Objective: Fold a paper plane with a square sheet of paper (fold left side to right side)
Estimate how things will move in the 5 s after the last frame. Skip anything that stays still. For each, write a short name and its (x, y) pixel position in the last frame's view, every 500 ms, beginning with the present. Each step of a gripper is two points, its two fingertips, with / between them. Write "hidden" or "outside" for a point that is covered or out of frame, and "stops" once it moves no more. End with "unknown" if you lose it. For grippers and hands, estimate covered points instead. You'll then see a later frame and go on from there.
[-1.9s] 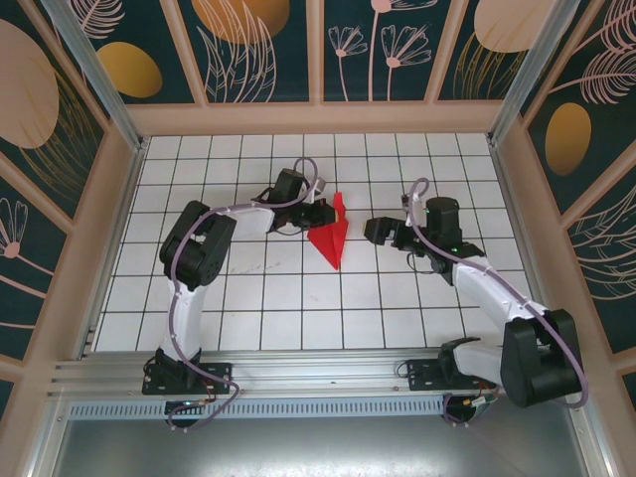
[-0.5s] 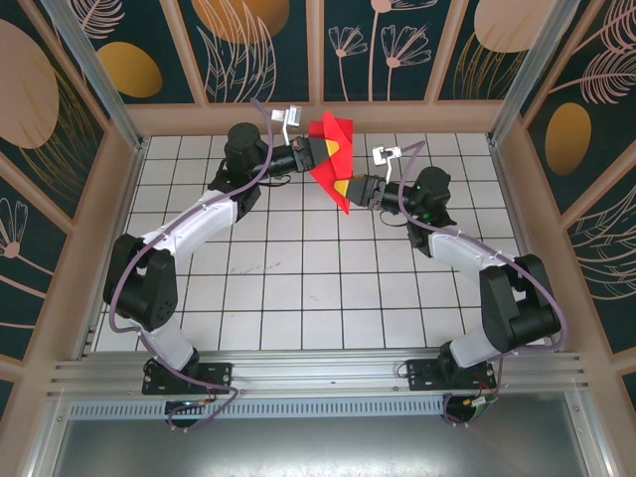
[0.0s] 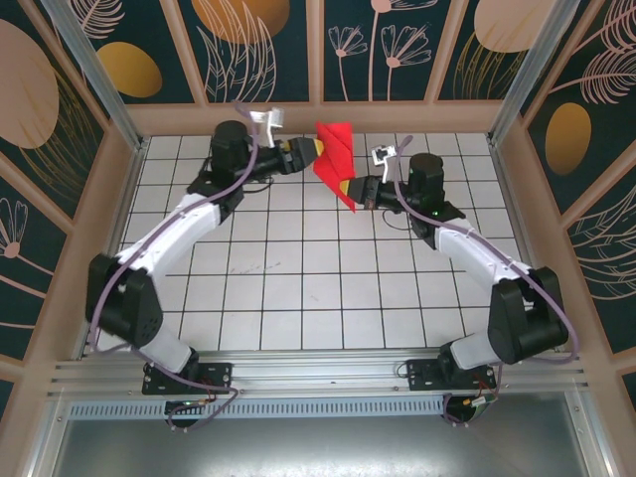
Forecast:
red folded paper: (336, 162) (341, 176) (348, 233) (349, 236) (350, 240) (350, 240) (347, 240) (344, 239) (341, 238) stops
robot's left gripper: (308, 146)/(320, 145) (240, 152)/(262, 154) (235, 158)/(257, 159) (246, 167)/(269, 165) (304, 215)/(320, 209) (336, 222)/(343, 219) (327, 215)/(327, 215) (330, 219)/(331, 219) (327, 221)/(332, 221) (305, 200)/(322, 206) (322, 255)/(340, 267)
robot's right gripper: (341, 185)/(341, 185) (359, 202)/(359, 202) (360, 244)/(361, 243) (333, 275)/(354, 253) (353, 232)/(384, 228) (371, 214)/(394, 219) (365, 222)/(379, 224) (350, 226)/(356, 226) (352, 227)/(352, 227) (353, 229)/(353, 229) (342, 223)/(342, 223)

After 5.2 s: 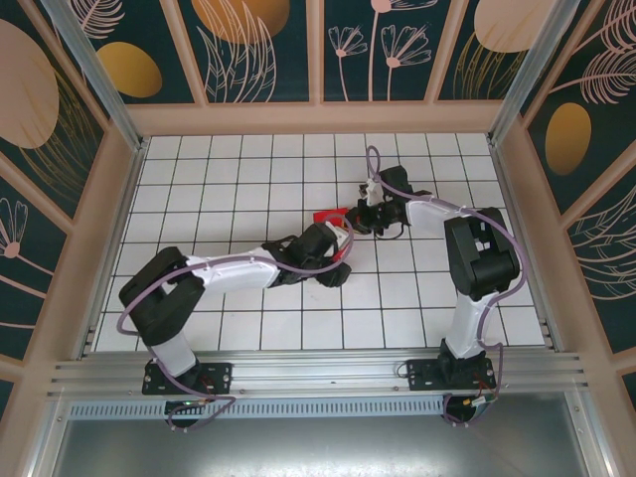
red folded paper: (336, 238) (336, 238) (337, 238) (341, 240) (349, 241) (356, 241) stops
robot's left gripper: (325, 258)/(344, 270) (325, 256)/(343, 267) (322, 253)/(336, 263) (326, 257)/(330, 260) (343, 256)/(345, 257) (348, 261)/(351, 263) (351, 256)/(355, 257) (354, 258)/(356, 258) (357, 256)/(359, 256) stops
robot's right gripper: (342, 226)/(342, 226) (342, 227)/(342, 227) (341, 227)/(341, 227) (341, 227)/(342, 227) (355, 207)/(366, 212) (377, 221)/(391, 229) (377, 228)/(390, 237) (375, 232)/(386, 239) (369, 234)/(378, 242) (362, 231)/(369, 237) (361, 233)/(369, 240)

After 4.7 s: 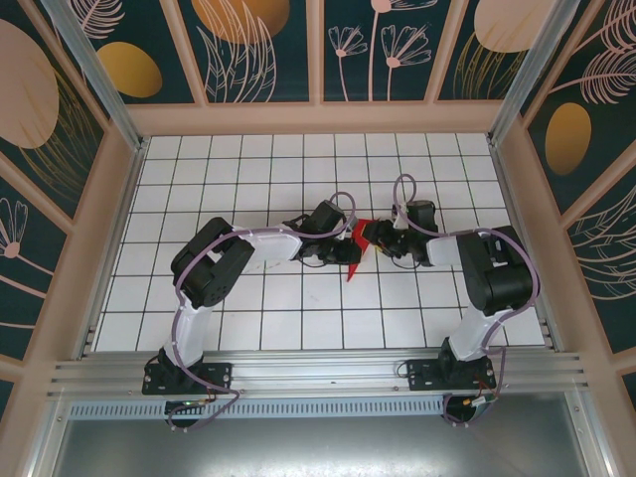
robot's left gripper: (356, 258)/(360, 258) (355, 259)/(363, 259) (342, 250)/(356, 249) (347, 243)/(355, 241) (353, 243)/(357, 241) (355, 244)/(355, 243) (352, 245)/(353, 245) (352, 245)/(353, 244) (353, 245)/(353, 245) (353, 245)/(354, 245) (347, 244)/(353, 243)
robot's right gripper: (362, 233)/(370, 240) (361, 233)/(369, 240) (361, 233)/(369, 240) (361, 233)/(369, 240) (361, 233)/(369, 240) (364, 227)/(375, 236) (371, 223)/(381, 230) (362, 220)/(368, 224) (359, 226)/(364, 229) (360, 229)/(366, 233) (362, 232)/(366, 234)

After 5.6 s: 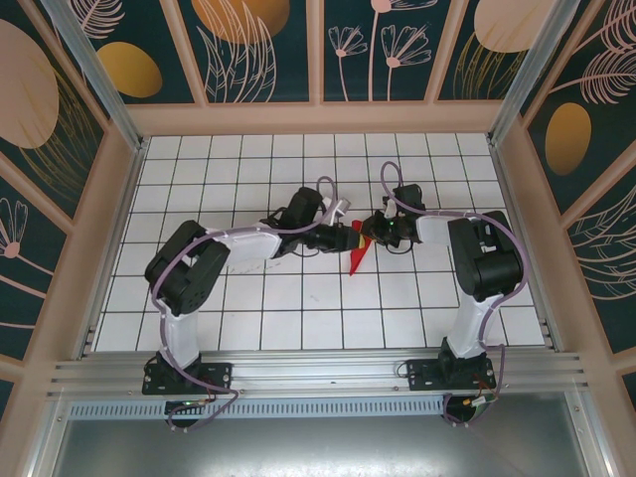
robot's left gripper: (357, 244)/(362, 243) (359, 261)/(364, 259) (362, 268)/(368, 267) (363, 268)/(371, 266) (348, 260)/(356, 257) (354, 269)/(362, 267) (358, 267)/(361, 266) (354, 272)/(357, 272) (342, 258)/(356, 257) (348, 250)/(361, 247) (361, 251)/(362, 251)

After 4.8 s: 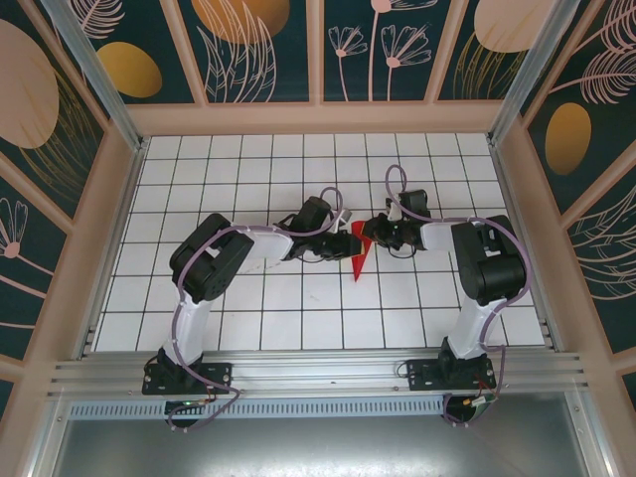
robot's right gripper: (362, 231)/(366, 234) (371, 209)/(382, 216) (370, 217)/(386, 230) (362, 217)/(377, 229) (358, 218)/(373, 230) (357, 219)/(373, 231) (357, 219)/(373, 231) (361, 210)/(376, 221) (359, 220)/(366, 225) (360, 225)/(366, 229) (361, 227)/(367, 231)

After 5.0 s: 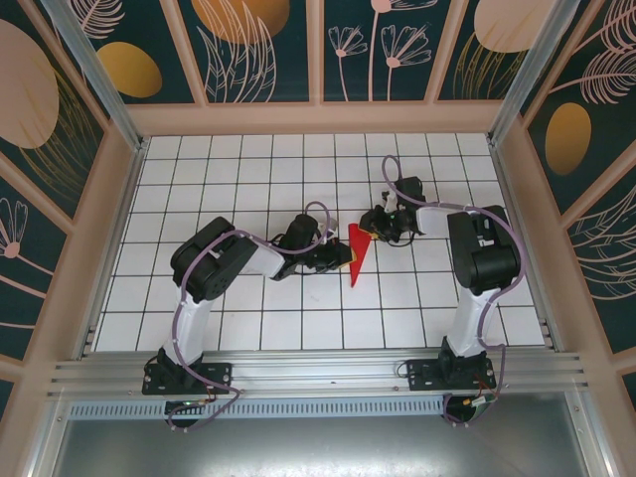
robot's left gripper: (353, 259)/(355, 258) (348, 251)/(353, 249) (359, 261)/(363, 259) (360, 267)/(364, 265) (361, 269)/(365, 268) stops
robot's right gripper: (361, 227)/(367, 231) (360, 228)/(366, 231) (360, 228)/(366, 231) (360, 228)/(366, 231) (362, 229)/(365, 231) (372, 217)/(372, 217) (362, 242)/(362, 242) (360, 238)/(360, 238) (363, 229)/(363, 229) (364, 222)/(364, 222) (365, 214)/(365, 214)

